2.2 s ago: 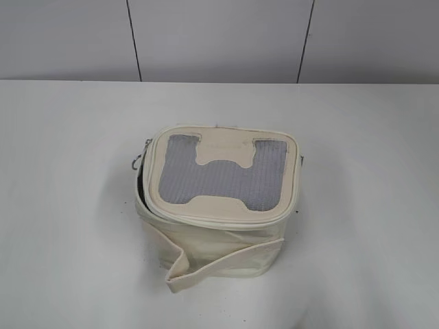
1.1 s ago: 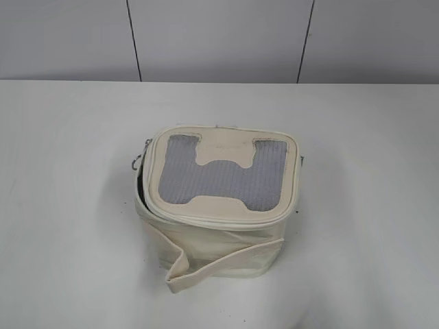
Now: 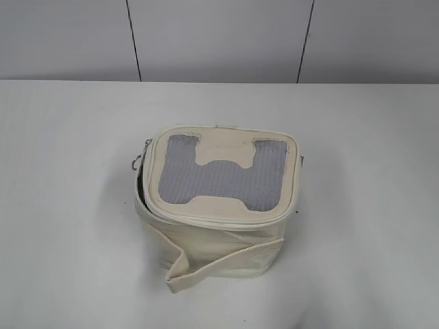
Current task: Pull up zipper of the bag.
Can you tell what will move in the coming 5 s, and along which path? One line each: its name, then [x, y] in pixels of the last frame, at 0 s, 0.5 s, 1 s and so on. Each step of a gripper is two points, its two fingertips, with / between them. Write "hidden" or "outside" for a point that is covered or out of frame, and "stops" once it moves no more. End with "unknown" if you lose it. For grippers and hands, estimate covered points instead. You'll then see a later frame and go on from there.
robot's left gripper: outside outside outside [17, 162]/[35, 161] [54, 161]/[71, 160] [69, 165]/[86, 166] [69, 164]/[86, 165] [69, 162]/[86, 163] [70, 149]/[88, 150] [73, 143]/[94, 149] [112, 138]/[131, 147]
robot's right gripper: outside outside outside [326, 70]/[351, 45] [216, 83]/[235, 64] [187, 117]/[203, 98] [170, 131]/[182, 115] [173, 148]/[184, 134] [178, 146]/[180, 143] [179, 147]/[181, 144] [179, 142]/[181, 140]

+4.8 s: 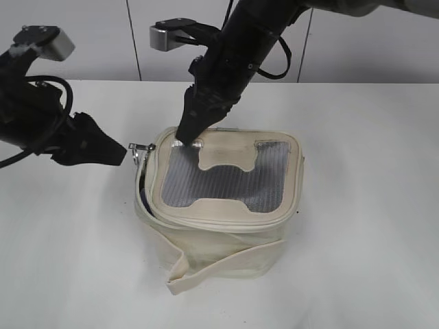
cream bag with mesh lid: [219, 204] [221, 202] [221, 202] [221, 202] [221, 202] [221, 201] [221, 200] [225, 199] [231, 198] stops
metal ring zipper pull: [139, 151] [139, 151] [141, 150] [140, 152] [135, 166] [133, 183] [136, 218] [188, 233] [228, 225] [253, 221] [261, 220]
robot's left gripper: [102, 148]/[122, 159] [130, 138]/[146, 147] [133, 157]/[140, 162] [132, 164]/[132, 164] [121, 177]/[121, 177] [119, 201]/[119, 201] [116, 236]/[116, 236] [180, 260]/[180, 260] [228, 244]/[228, 244] [256, 243]/[256, 243] [261, 240]/[261, 240]
robot's right gripper: [179, 145]/[181, 143] [180, 139]/[182, 137] [180, 139]/[182, 137] [181, 139]/[183, 137] [183, 139]/[185, 137] [183, 135]/[186, 133] stops

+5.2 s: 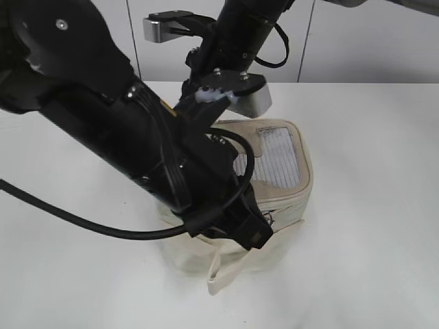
cream bag with mesh lid: [234, 197] [230, 198] [226, 199] stops
metal ring zipper pull: [265, 220] hidden hidden [223, 240] stops
robot's left gripper: [268, 243]/[268, 243] [260, 253]/[266, 261] [200, 198]/[218, 224] [167, 162]/[186, 184] [167, 161]/[186, 183] [168, 160]/[187, 183] [168, 160]/[187, 182] [93, 94]/[110, 112] [112, 66]/[133, 83] [161, 75]/[182, 88] [220, 73]/[237, 83]
robot's right gripper: [181, 135]/[183, 133] [181, 135]/[183, 133] [175, 129]/[189, 121] [196, 93]/[218, 83] [261, 61]/[286, 55] [272, 62]/[297, 57] [275, 56]/[302, 52] [297, 77]/[325, 71] [305, 61]/[334, 55] [343, 93]/[374, 84] [401, 149]/[434, 135]

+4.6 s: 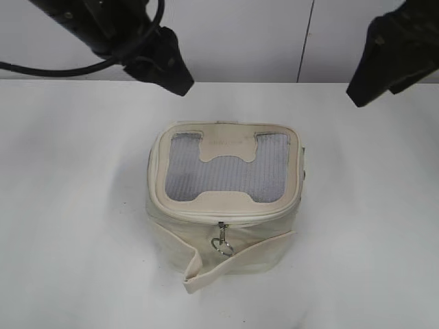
cream bag with mesh lid: [225, 199] [225, 199] [225, 199] [225, 199] [225, 199] [220, 199] [216, 198] [217, 198] [219, 199] stops
metal ring zipper pull: [304, 163] [304, 163] [304, 163] [304, 163] hidden hidden hidden hidden hidden hidden [300, 172]
robot's left gripper: [167, 74]/[187, 87] [226, 72]/[243, 81] [261, 99]/[278, 106] [274, 123]/[292, 131] [279, 143]/[284, 146] [269, 134]/[273, 137] [264, 129]/[267, 132] [269, 130]/[272, 133] [278, 135]/[282, 138] stops
robot's right gripper: [350, 100]/[381, 90] [406, 153]/outside [425, 204]/outside [426, 207]/outside [419, 198]/outside [358, 147]/[392, 137] [325, 167]/[353, 160] [305, 194]/[330, 190] [299, 187]/[323, 181] [289, 189]/[311, 183] [294, 177]/[294, 177]

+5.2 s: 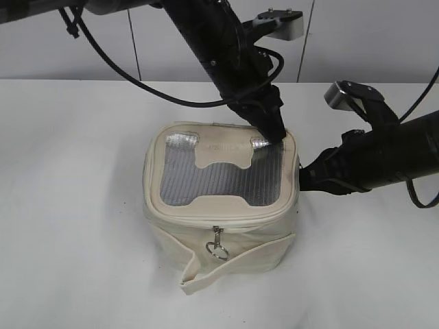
metal ring zipper pull: [300, 172] [304, 178] [308, 185] [316, 190] [301, 190] [300, 187] [299, 185] [308, 177] [316, 186] [320, 210] [268, 256]
robot's right gripper: [297, 187]/[297, 187] [305, 196]/[305, 196] [316, 202]/[316, 202] [337, 225]/[337, 225] [347, 228]/[347, 228] [314, 199]/[332, 194] [289, 196]/[306, 190] [294, 189]/[294, 189] [314, 202]/[314, 201] [330, 243]/[330, 242] [271, 292]/[271, 291]

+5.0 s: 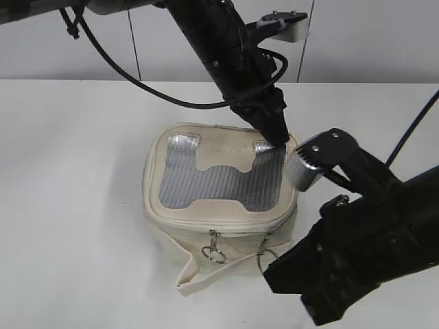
metal ring zipper pull: [213, 248] [199, 243] hidden hidden hidden [214, 239] stops
metal ring zipper pull: [268, 256] [208, 247] hidden hidden hidden [226, 239] stops
robot's left gripper: [279, 139]/[283, 141] [278, 140]/[281, 142] [278, 138]/[281, 140] [279, 106]/[287, 112] [228, 60]/[243, 72] outside outside outside stops
robot's right gripper: [271, 292]/[271, 291] [184, 275]/[185, 275] [165, 273]/[190, 253] [262, 221]/[310, 195] [343, 174]/[397, 161] outside outside outside outside stops

